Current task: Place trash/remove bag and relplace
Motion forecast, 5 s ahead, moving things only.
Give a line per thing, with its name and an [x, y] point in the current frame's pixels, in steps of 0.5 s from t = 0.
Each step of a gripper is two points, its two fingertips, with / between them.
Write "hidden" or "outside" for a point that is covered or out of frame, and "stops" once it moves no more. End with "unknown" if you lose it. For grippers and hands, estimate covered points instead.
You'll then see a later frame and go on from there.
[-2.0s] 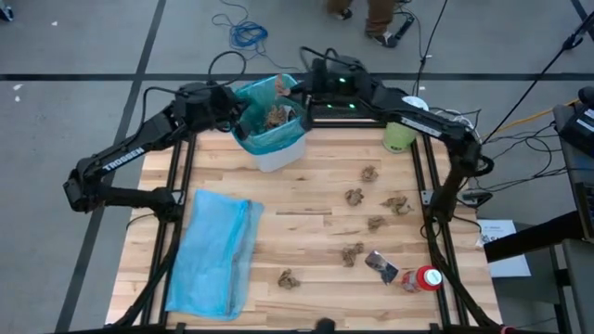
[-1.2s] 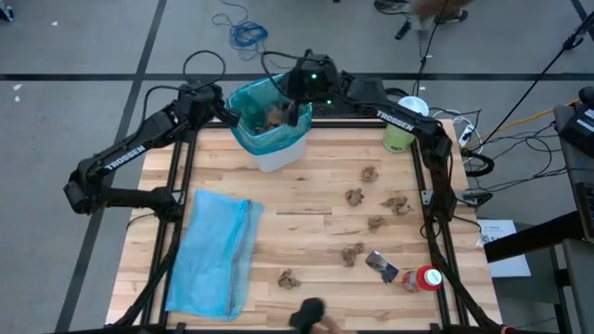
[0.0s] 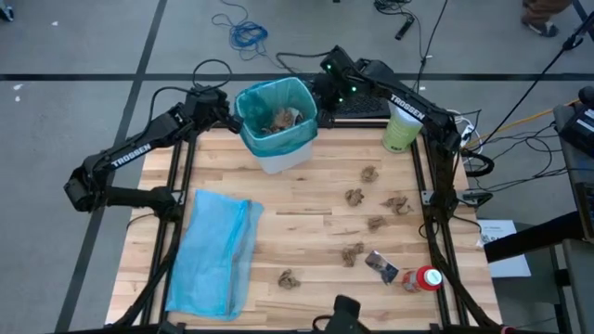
white trash bin with teal liner: [278, 124] [285, 130] [292, 131] [298, 134] [301, 143] [305, 151] [307, 152] [307, 152] [307, 152] [307, 152] [299, 152]
crumpled brown paper: [283, 119] [290, 126] [297, 127] [304, 129] [309, 139] [312, 148] [313, 149] [313, 149] [313, 149] [313, 149] [306, 149]
robot's left gripper: [232, 105]/[232, 105] [235, 107]/[235, 107] [247, 107]/[247, 107] [255, 110]/[255, 110] [260, 115]/[260, 115] [261, 121]/[261, 121] [258, 118]/[258, 118] [245, 107]/[245, 107] [246, 100]/[246, 100] [253, 103]/[254, 103] [255, 104]/[255, 104]
robot's right gripper: [313, 113]/[313, 113] [321, 134]/[321, 134] [333, 102]/[333, 102] [322, 97]/[322, 97] [327, 119]/[327, 119] [324, 113]/[324, 113] [340, 95]/[340, 95] [361, 115]/[361, 115] [372, 165]/[372, 164] [369, 173]/[378, 167] [367, 178]/[377, 173]

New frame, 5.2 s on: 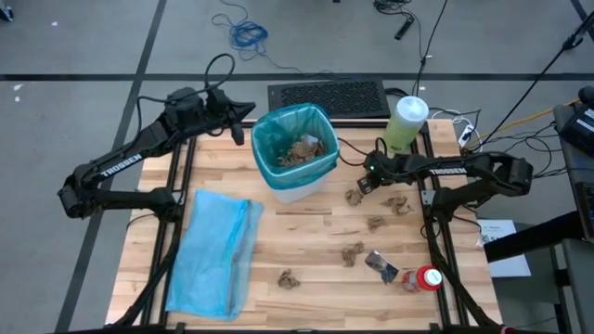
crumpled brown paper: [369, 173] [365, 146] [360, 119] [336, 128] [308, 146] [296, 153] stops
crumpled brown paper: [354, 197] [354, 197] [354, 197] [354, 197] [354, 197] [354, 197] [354, 197] [355, 196] [354, 189] [353, 182] [353, 181]
robot's left gripper: [255, 105]/[255, 105] [256, 107]/[256, 107] [256, 103]/[256, 103] [257, 105]/[257, 105] [257, 107]/[257, 107] [257, 107]/[257, 107] [257, 107]/[257, 107] [257, 109]/[257, 109] [256, 116]/[256, 116] [258, 119]/[258, 119] [260, 120]/[260, 120]
robot's right gripper: [369, 179]/[372, 177] [366, 169]/[366, 169] [362, 121]/[362, 121] [311, 126]/[312, 122] [311, 136]/[314, 119] [357, 185]/[359, 174] [359, 200]/[364, 191] [354, 199]/[363, 187] [352, 199]/[358, 192] [353, 202]/[353, 202] [353, 193]/[356, 188]

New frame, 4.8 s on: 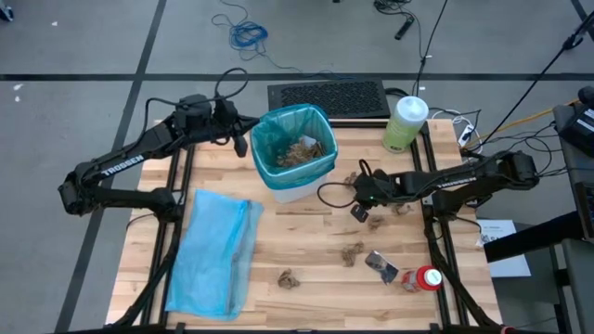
crumpled brown paper: [353, 181] [353, 182] [353, 183] [356, 172] [360, 161] [352, 146] [322, 120] [311, 133] [301, 148] [298, 152] [298, 152]
robot's left gripper: [259, 121]/[259, 121] [262, 123]/[262, 123] [262, 124]/[262, 124] [256, 131]/[256, 131] [257, 177]/[257, 177] [264, 183]/[264, 183] [265, 170]/[265, 170] [263, 164]/[263, 164] [269, 180]/[269, 180] [279, 214]/[278, 216] [286, 241]/[282, 248]
robot's right gripper: [353, 198]/[354, 196] [351, 193]/[358, 184] [351, 188]/[360, 177] [349, 184]/[350, 183] [351, 176]/[351, 176] [364, 138]/[364, 138] [323, 119]/[323, 119] [297, 126]/[301, 116] [307, 135]/[312, 117] [330, 174]/[332, 155] [329, 220]/[329, 204]

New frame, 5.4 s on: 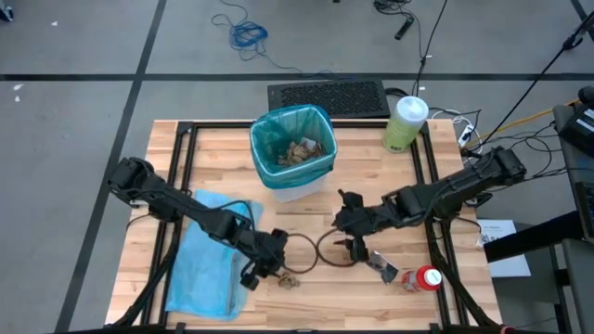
crumpled brown paper: [289, 279] [292, 281] [295, 282] [298, 284] stops
robot's left gripper: [285, 269]/[280, 277] [288, 273]/[283, 280] [282, 275]/[278, 282] [286, 277]/[282, 284] [294, 269]/[292, 275] [296, 271]/[294, 277] [296, 271]/[295, 277] [295, 275]/[294, 282] [297, 276]/[296, 282] stops
robot's right gripper: [334, 244]/[332, 227] [335, 255]/[334, 237] [336, 254]/[335, 237] [336, 254]/[335, 237] [336, 254]/[335, 237] [336, 254]/[335, 237] [338, 260]/[338, 242] stops

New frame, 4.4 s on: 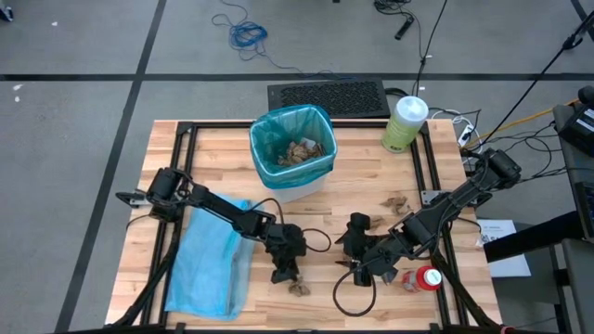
crumpled brown paper: [299, 288] [299, 288] [299, 288] [297, 285] [299, 255] [302, 218] [305, 181] [300, 160] [297, 152] stops
robot's left gripper: [297, 276]/[296, 282] [298, 279]/[297, 285] [300, 279]/[300, 284] [300, 279]/[300, 279] [303, 255]/[303, 255] [306, 229]/[306, 229] [305, 176]/[305, 176] [292, 129]/[292, 129] [296, 140]/[298, 148] [298, 132]/[301, 142] [298, 151]/[300, 162]
robot's right gripper: [336, 262]/[336, 245] [336, 262]/[336, 245] [336, 262]/[336, 245] [336, 262]/[336, 245] [336, 262]/[336, 245] [336, 262]/[335, 244] [335, 261]/[335, 243] [333, 256]/[334, 239] [346, 254]/[347, 237] [351, 259]/[353, 244] [349, 255]/[352, 241]

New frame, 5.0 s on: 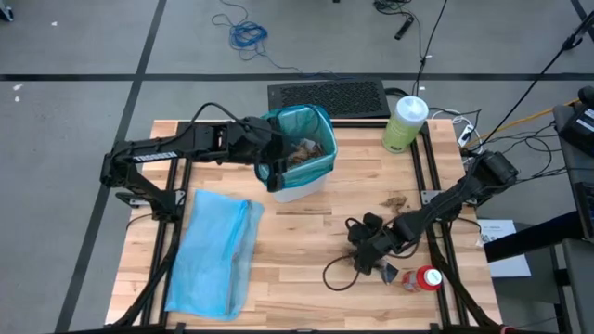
white trash bin with teal liner: [293, 152] [293, 152] [293, 152] [293, 152] [293, 152] [293, 152] [293, 152] [291, 156] [288, 166] [288, 171] [288, 171]
crumpled brown paper: [299, 150] [299, 150] [299, 150] [299, 150] [299, 150] [299, 150] [299, 150] [299, 158] [297, 170] [295, 175] [295, 175]
crumpled brown paper: [296, 153] [296, 153] [296, 153] [296, 153] [296, 153] [296, 153] [296, 153] [297, 161] [295, 174] [293, 179] [293, 179]
crumpled brown paper: [298, 152] [298, 152] [298, 152] [298, 152] [298, 152] [298, 152] [298, 152] [298, 159] [296, 171] [294, 176] [294, 176]
crumpled brown paper: [299, 155] [299, 155] [299, 155] [299, 155] [299, 155] [299, 155] [299, 155] [298, 163] [295, 175] [293, 180] [293, 180]
crumpled brown paper: [355, 253] [352, 249] [346, 242] [336, 217] [326, 188] [317, 173] [309, 157] [305, 158] [304, 167] stops
robot's left gripper: [298, 151]/[300, 162] [304, 179]/[301, 190] [308, 182]/[306, 193] [309, 177]/[307, 188] [302, 161]/[302, 172] [297, 147]/[297, 157] [294, 141]/[294, 151] [295, 170]/[295, 170] [300, 172]/[300, 172] [278, 167]/[278, 167] [278, 176]/[278, 176]
robot's right gripper: [349, 255]/[352, 241] [350, 247]/[351, 244] [345, 242]/[345, 242] [336, 219]/[336, 219] [330, 168]/[330, 168] [317, 143]/[317, 141] [319, 148]/[325, 132] [365, 179]/[365, 179] [381, 199]/[381, 198] [394, 206]/[398, 196] [394, 204]/[401, 193]

